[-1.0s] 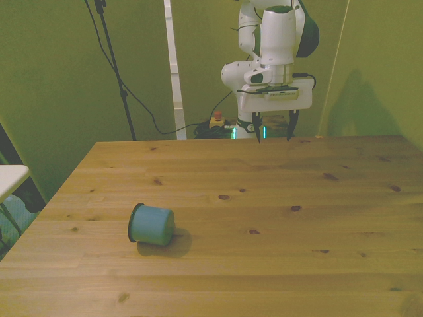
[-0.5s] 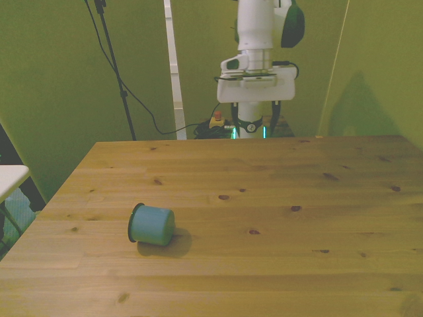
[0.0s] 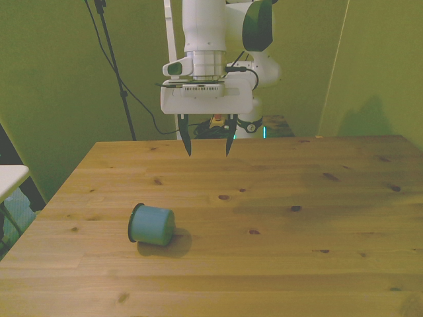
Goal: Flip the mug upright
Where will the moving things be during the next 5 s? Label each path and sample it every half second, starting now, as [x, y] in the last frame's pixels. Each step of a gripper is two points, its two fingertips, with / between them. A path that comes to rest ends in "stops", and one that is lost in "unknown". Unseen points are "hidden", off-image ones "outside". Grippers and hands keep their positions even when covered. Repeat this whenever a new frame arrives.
teal enamel mug: [151, 225] [151, 225] [151, 225] [151, 225] [152, 225] [154, 225] [157, 225] [159, 225] [163, 225] [166, 220] [168, 210]
gripper: [191, 151]/[225, 152] [139, 144]/[172, 143] [94, 162]/[125, 162] [110, 196]/[141, 190] [123, 213]/[154, 205] [146, 221]/[174, 207] [166, 225]/[190, 207] [171, 233]/[192, 213] [179, 231]/[193, 216] [184, 225]/[191, 218] [178, 207]/[178, 207]

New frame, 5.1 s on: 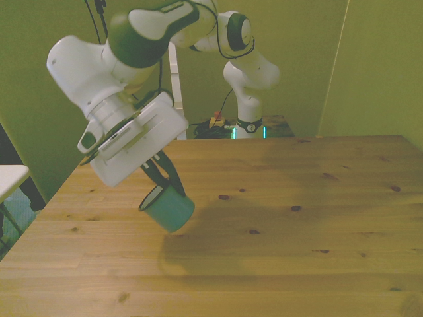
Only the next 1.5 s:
teal enamel mug: [168, 207] [190, 197] [199, 197] [197, 198]
gripper: [180, 199]/[180, 199] [204, 187]/[204, 187] [215, 193]/[215, 193] [212, 194]/[212, 194]

